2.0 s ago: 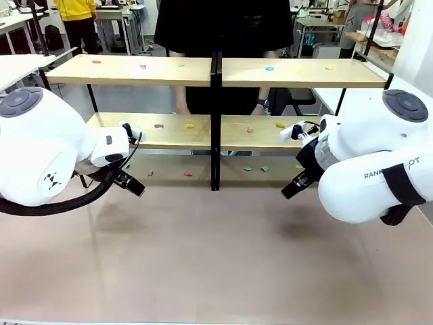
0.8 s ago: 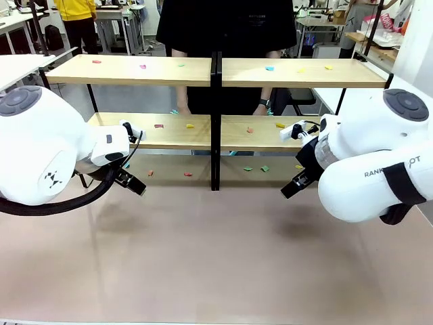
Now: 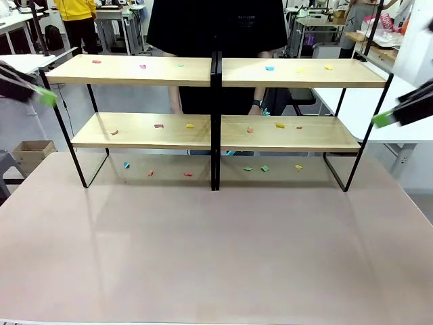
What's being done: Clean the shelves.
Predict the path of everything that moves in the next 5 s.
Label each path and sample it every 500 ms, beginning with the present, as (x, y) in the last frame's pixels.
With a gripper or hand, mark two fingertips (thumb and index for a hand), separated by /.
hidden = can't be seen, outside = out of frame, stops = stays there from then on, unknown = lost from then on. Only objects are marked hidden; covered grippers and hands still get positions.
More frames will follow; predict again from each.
turquoise microfiber duster: (200, 137) (208, 116) (202, 27) (162, 1) hidden (179, 1) (171, 6) (161, 11) (160, 18) stops
turquoise microfiber duster: (244, 137) (248, 138) (256, 140) (259, 140) stops
hand on the left: (186, 125)/(181, 133) (189, 108)/(184, 116) (183, 41)/(178, 48) (157, 0)/(150, 3) outside (169, 0)/(181, 1) (164, 8)/(180, 15) (157, 18)/(179, 32) (159, 15)/(178, 38) (159, 7)/(176, 37) (158, 5)/(175, 35)
hand on the right: (246, 125)/(250, 133) (253, 126)/(257, 134) (260, 127)/(264, 135) (262, 127)/(266, 135) stops
robot's left gripper: (51, 101)/(32, 82) outside outside outside (4, 32)/outside (3, 45)/outside (12, 57)/outside (16, 58)/outside (16, 58)/outside (16, 58)/outside (25, 43)/(17, 38)
robot's right gripper: (387, 107)/(365, 123) outside outside outside outside outside outside stops

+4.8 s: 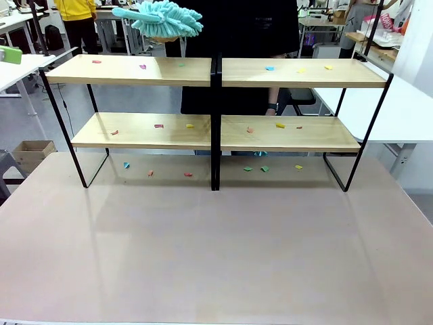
turquoise microfiber duster: (160, 18) (158, 18) (159, 21) (158, 23) (158, 24) (157, 24) (158, 20) (158, 16) (143, 13) hidden hidden
hand on the left: (158, 5)/(176, 36) (158, 4)/(175, 35) (159, 4)/(172, 37) (159, 4)/(170, 38) (159, 5)/(169, 38) (158, 5)/(169, 38) (160, 5)/(170, 34) (177, 15)/(192, 32) (220, 87)/(225, 96) (224, 137)/(219, 144) (194, 149)/(188, 155)
hand on the right: (263, 128)/(267, 136) (263, 128)/(267, 136) (263, 128)/(267, 136) (263, 128)/(267, 136) (263, 128)/(267, 136) (264, 128)/(268, 136) (264, 128)/(268, 137) (268, 129)/(272, 138) (271, 132)/(276, 141) (274, 140)/(278, 147) (277, 149)/(282, 155)
robot's left gripper: (15, 56)/outside (102, 14)/(97, 34) (114, 15)/(111, 45) (127, 6)/(129, 48) (140, 3)/(139, 45) (147, 21)/(147, 30) (147, 25)/(147, 27) (148, 24)/(147, 30) (141, 22)/(141, 28) outside outside

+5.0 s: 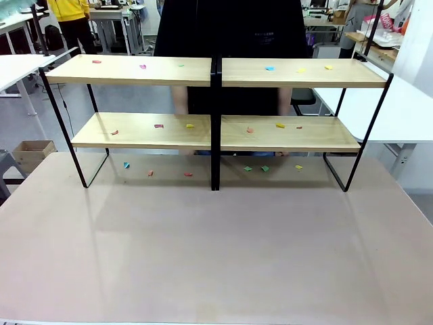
turquoise microfiber duster: hidden hidden hidden (1, 19) hidden hidden hidden hidden (49, 10) (104, 20) (145, 35)
turquoise microfiber duster: hidden hidden hidden (259, 71) (263, 60) (267, 49) (282, 42) (313, 43) (335, 44) (339, 39) (323, 46)
blue paper scrap: (270, 68) (270, 68) (270, 68) (273, 68) (281, 68) (288, 68) (293, 68) hidden hidden (340, 106) (321, 120)
yellow paper scrap: (301, 70) (301, 70) (301, 70) (301, 70) (301, 70) (301, 70) (301, 70) hidden hidden (341, 126) (318, 165)
yellow paper scrap: (328, 67) (328, 67) (328, 67) (328, 67) (328, 67) (328, 67) (328, 67) hidden hidden (347, 114) (332, 134)
hand on the left: (194, 149)/(188, 155) (210, 111)/(205, 118) (226, 74)/(221, 82) (240, 47)/(235, 56) (249, 36)/(244, 47) (259, 25)/(252, 38) (274, 20)/(268, 34) (298, 24)/(292, 39) (316, 25)/(311, 42) (318, 22)/(314, 39) (300, 28)/(296, 43)
hand on the right: (277, 149)/(282, 155) (285, 142)/(289, 149) (293, 135)/(297, 143) (297, 131)/(300, 139) (295, 131)/(299, 139) (294, 131)/(297, 139) (294, 131)/(298, 139) (298, 130)/(301, 138) (301, 130)/(304, 138) stops
robot's left gripper: outside outside outside outside outside outside outside outside (40, 22)/(39, 29) (66, 26)/(64, 33) (145, 56)/(141, 60)

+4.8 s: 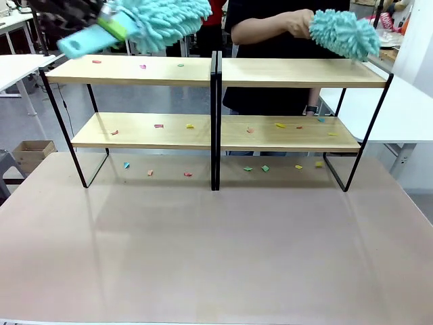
turquoise microfiber duster: (139, 24) (155, 53) (159, 69) (133, 64) (86, 56) (38, 43) (10, 25) (27, 17) hidden hidden hidden
turquoise microfiber duster: (336, 32) (305, 66) (265, 108) (231, 141) hidden hidden (222, 142) (222, 118) (209, 101) (190, 91) (156, 100)
red paper scrap: (97, 62) hidden hidden hidden hidden (77, 60) stops
pink paper scrap: (143, 66) hidden hidden hidden hidden (72, 61) stops
green paper scrap: (181, 66) hidden hidden hidden hidden (87, 48) hidden hidden hidden hidden hidden
yellow paper scrap: (189, 126) (189, 126) (189, 126) (189, 126) (189, 126) (189, 126) (189, 126) (189, 126) (189, 126) (180, 126) (133, 129)
hand on the left: (313, 18)/(310, 35) (279, 42)/(275, 56) (243, 81)/(239, 92) (216, 125)/(212, 133) (209, 134)/(204, 143) (207, 135)/(202, 143) (212, 127)/(208, 135) (219, 87)/(213, 96) (209, 68)/(203, 77) (194, 59)/(187, 68) (174, 66)/(166, 74)
hand on the right: (303, 130)/(306, 138) (305, 131)/(309, 139) (304, 133)/(307, 141) (297, 140)/(299, 148) (291, 147)/(291, 155) (292, 146)/(293, 154) (286, 135)/(289, 143) (291, 129)/(295, 137) (288, 127)/(291, 135) (282, 125)/(285, 133) (279, 125)/(283, 133)
robot's left gripper: (127, 39)/(124, 44) (152, 86)/(148, 89) (147, 91)/(142, 94) (126, 91)/(121, 93) (66, 82)/(60, 84) (16, 67)/(10, 69) outside outside outside outside outside

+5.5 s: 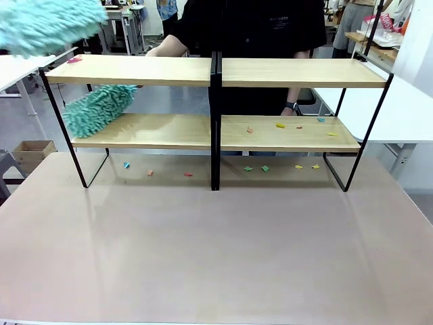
turquoise microfiber duster: (37, 26) (74, 69) (55, 68) (48, 50) (40, 32) (32, 20) (24, 14) (16, 36) (35, 39) (57, 40) (70, 51)
turquoise microfiber duster: (112, 102) (96, 100) (103, 83) (144, 106) (185, 129) hidden hidden hidden hidden (204, 135) (200, 137)
hand on the left: (149, 72)/(140, 85) (142, 73)/(131, 87) (137, 56)/(134, 69) (163, 84)/(159, 95) (189, 112)/(184, 122) (197, 131)/(192, 139) (193, 142)/(188, 150) (196, 141)/(191, 149) (201, 123)/(197, 131) (204, 104)/(200, 113) (200, 102)/(194, 108)
hand on the right: (278, 125)/(281, 133) (276, 126)/(279, 134) (274, 127)/(277, 135) (273, 127)/(277, 135) (272, 127)/(276, 135) (274, 134)/(277, 142) (277, 146)/(279, 154) (280, 138)/(283, 146) (281, 131)/(285, 139) (283, 126)/(286, 134) (286, 125)/(290, 133)
robot's left gripper: outside (56, 96)/(51, 98) (39, 98)/(33, 100) (9, 65)/(3, 67) (0, 48)/outside outside outside outside outside (16, 50)/(13, 54) (49, 63)/(45, 65)

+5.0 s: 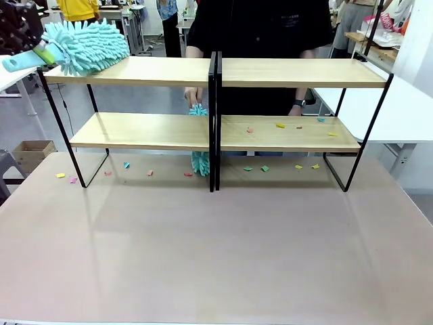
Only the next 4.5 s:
turquoise microfiber duster: (70, 51) (74, 53) (79, 55) (83, 57) (87, 60) (91, 62) (95, 64) (99, 66) (127, 86) (177, 121)
turquoise microfiber duster: (200, 137) (203, 138) (205, 139) (208, 139) (211, 140) (214, 141) (217, 142) (220, 143) hidden hidden
red paper scrap: (108, 173) (104, 174) (100, 175) (96, 176) (92, 177) (88, 178) (84, 179) (80, 180) stops
blue paper scrap: (127, 165) (122, 164) (117, 163) (112, 162) (107, 161) (102, 159) (97, 158) (92, 157) stops
orange paper scrap: (150, 173) (141, 172) (132, 170) (123, 168) (114, 166) (105, 164) (96, 163) (87, 161) (82, 160) (82, 160)
red paper scrap: (188, 175) (177, 174) (165, 173) (154, 173) (142, 172) (131, 171) (119, 170) (108, 170) (101, 169) (101, 169)
hand on the left: (200, 102)/(194, 108) outside outside outside outside outside outside outside outside (206, 134)/(202, 142)
hand on the right: (286, 125)/(290, 133) (287, 126)/(290, 134) (288, 128)/(291, 136) (289, 129)/(292, 137) (290, 131)/(293, 139) (291, 132)/(294, 140) (292, 134)/(295, 142) (292, 135)/(296, 143) (291, 141)/(293, 149) (291, 146)/(291, 154)
robot's left gripper: (49, 63)/(45, 65) (23, 54)/(17, 55) (20, 29)/(14, 30) outside outside outside outside outside (45, 111)/(48, 115) (140, 139)/(138, 141)

